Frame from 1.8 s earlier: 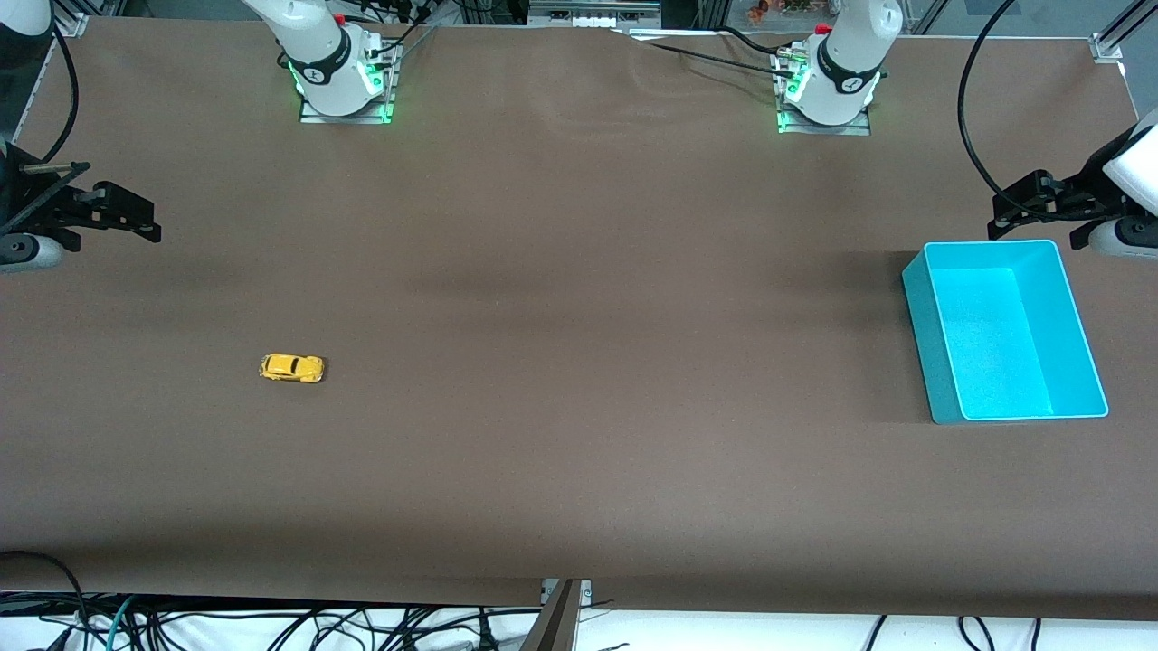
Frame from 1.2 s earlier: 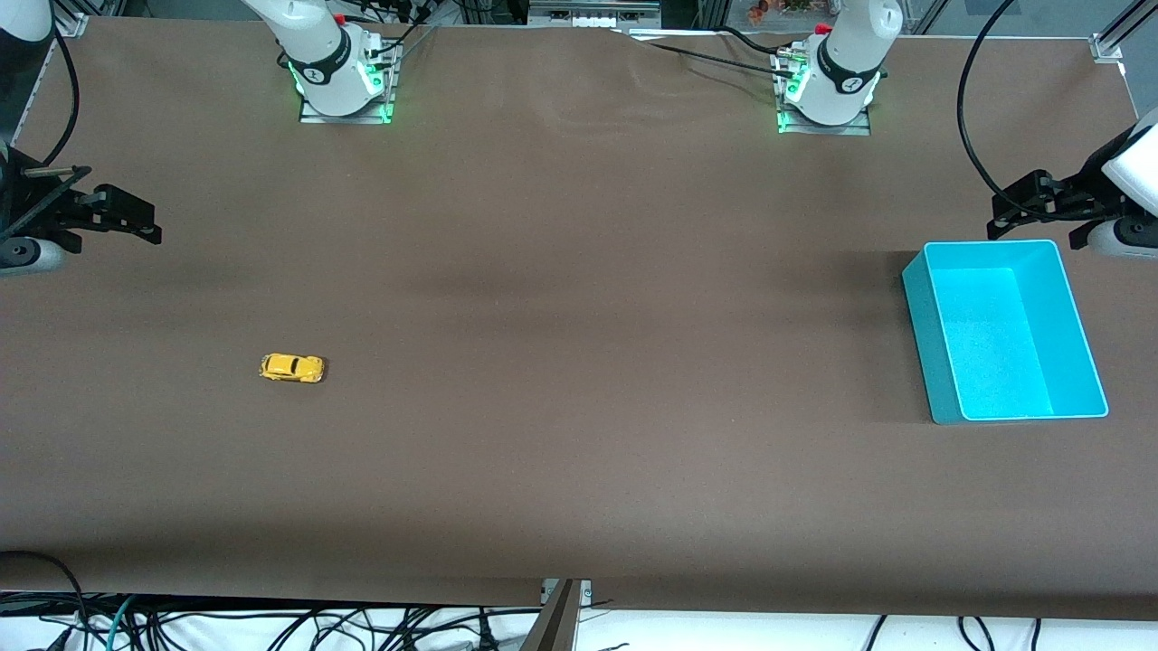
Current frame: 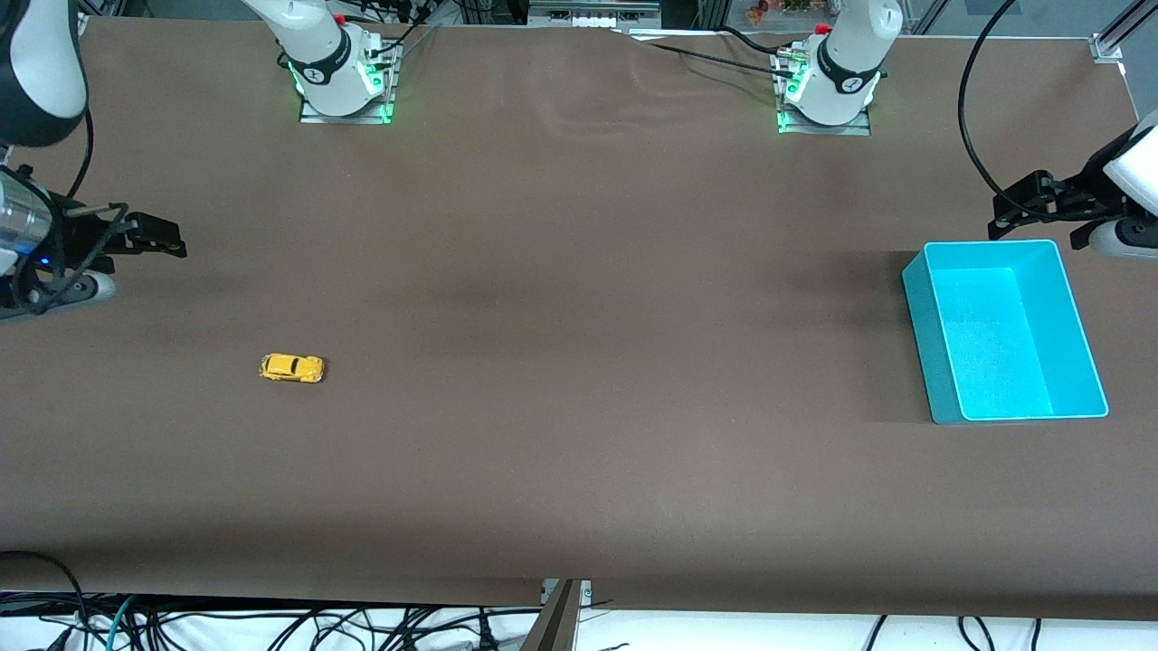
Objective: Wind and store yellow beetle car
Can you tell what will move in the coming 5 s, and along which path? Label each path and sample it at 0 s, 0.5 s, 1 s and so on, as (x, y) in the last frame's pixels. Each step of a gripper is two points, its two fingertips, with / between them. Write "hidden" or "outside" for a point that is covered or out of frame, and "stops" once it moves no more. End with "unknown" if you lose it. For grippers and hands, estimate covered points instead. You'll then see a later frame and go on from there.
robot's right gripper: (114, 266)/(180, 250) (151, 307)/(204, 275) (205, 353)/(237, 307) (247, 392)/(262, 344) (261, 398)/(271, 351) (269, 393)/(277, 346) (268, 388)/(275, 346) (274, 385)/(281, 344) (278, 379)/(281, 353) stops

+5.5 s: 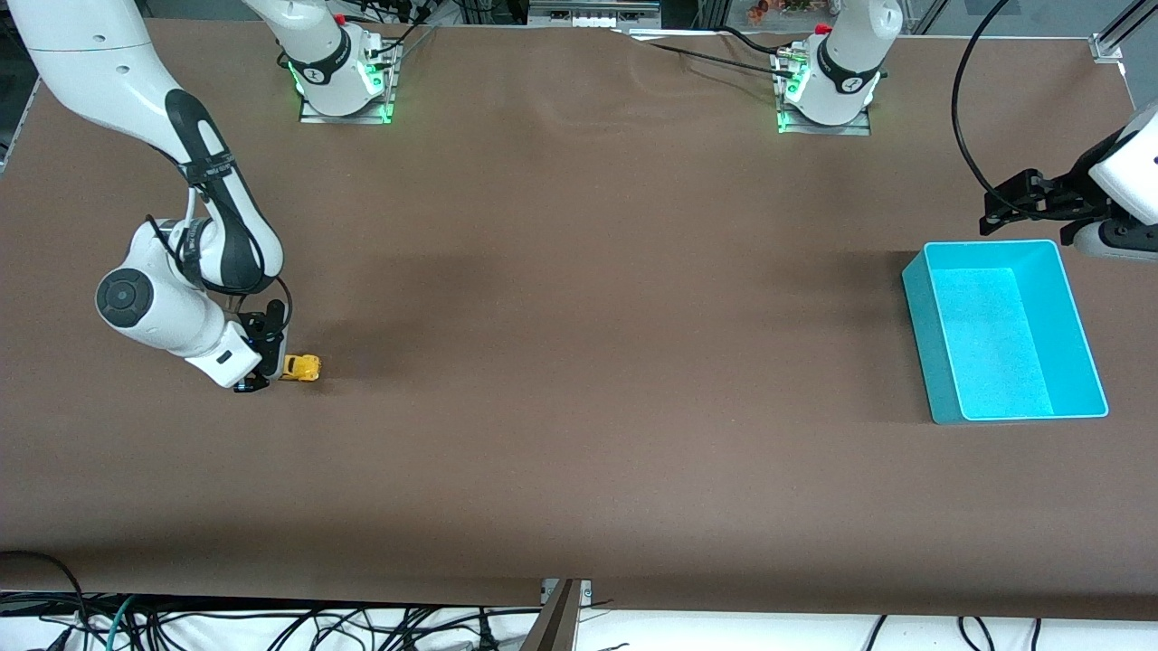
yellow toy beetle car: (289, 367) (259, 366) (228, 364) (202, 363) (271, 363) (426, 363) (659, 362) (846, 362) (885, 363) stops
robot's left gripper: (985, 228)/(1059, 236) (980, 227)/(1054, 236) (970, 227)/(1044, 236) (969, 228)/(1043, 238) (969, 228)/(1042, 238) (969, 228)/(1042, 238) (968, 228)/(1041, 238) (968, 229)/(1041, 238) (954, 244)/(1024, 253) (929, 258)/(990, 280) (897, 284)/(943, 317)
robot's right gripper: (275, 375)/(278, 356) (245, 375)/(247, 356) (206, 373)/(208, 355) (185, 372)/(187, 353) (184, 390)/(189, 353) (180, 399)/(185, 353) (174, 406)/(185, 357) (155, 412)/(179, 361) (153, 411)/(190, 362) (192, 390)/(242, 352) (245, 368)/(302, 347)

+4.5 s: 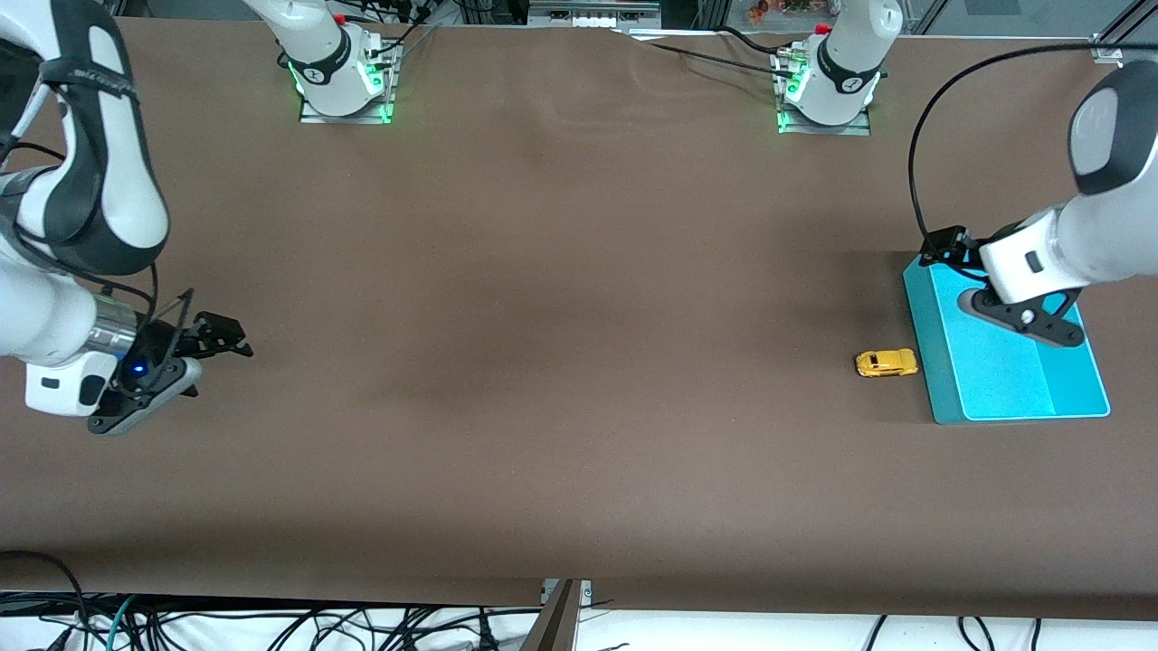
yellow toy beetle car: (887, 363) (887, 363) (887, 363) (887, 363) (887, 363) (887, 363) (888, 361) (896, 345) (904, 329) (1004, 314) (990, 343)
robot's left gripper: (927, 259)/(987, 282) (895, 285)/(941, 319) (887, 301)/(919, 345) (891, 321)/(908, 369) (892, 337)/(905, 383) (891, 343)/(905, 388) (886, 338)/(895, 380) (891, 352)/(896, 374) (907, 319)/(911, 344) (1013, 294)/(1019, 320) (996, 330)/(1001, 353)
robot's right gripper: (195, 389)/(245, 352) (248, 367)/(305, 346) (228, 324)/(291, 307) (119, 299)/(194, 289) (46, 272)/(128, 268) (52, 249)/(131, 249) (59, 244)/(136, 246) stops

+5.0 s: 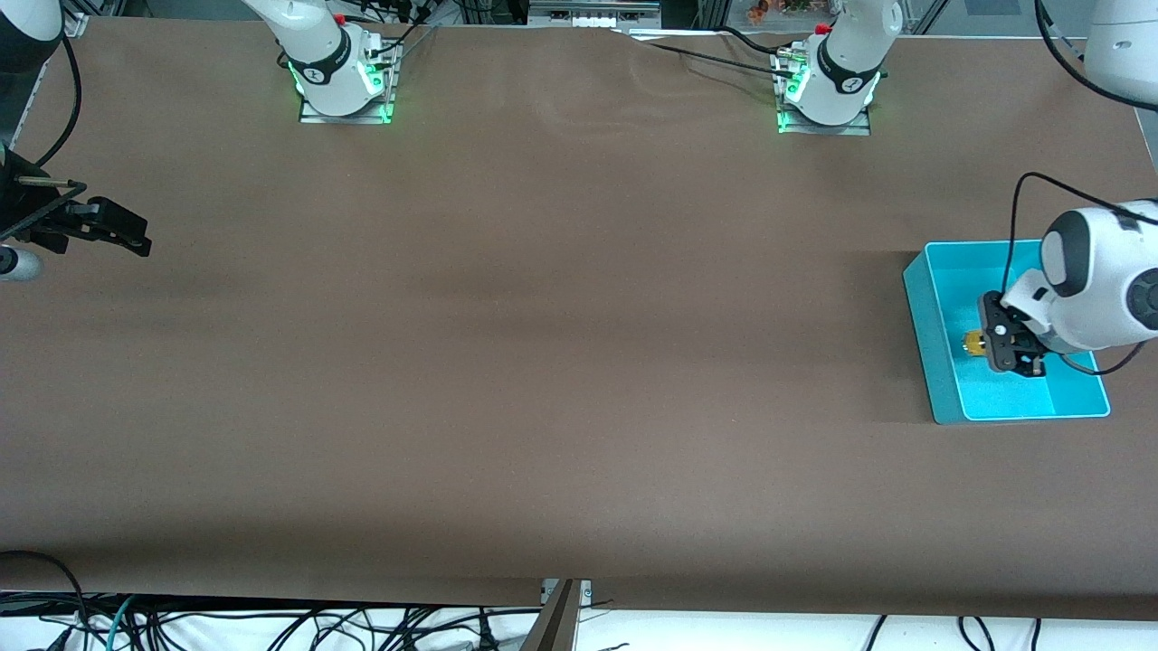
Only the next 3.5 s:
robot's left gripper: (995, 330)/(999, 354) (987, 329)/(992, 360) (1015, 312)/(1024, 362) (1043, 275)/(1069, 331) (1006, 255)/(1068, 296) (955, 232)/(1026, 249) (959, 218)/(1032, 227) (959, 221)/(1033, 227)

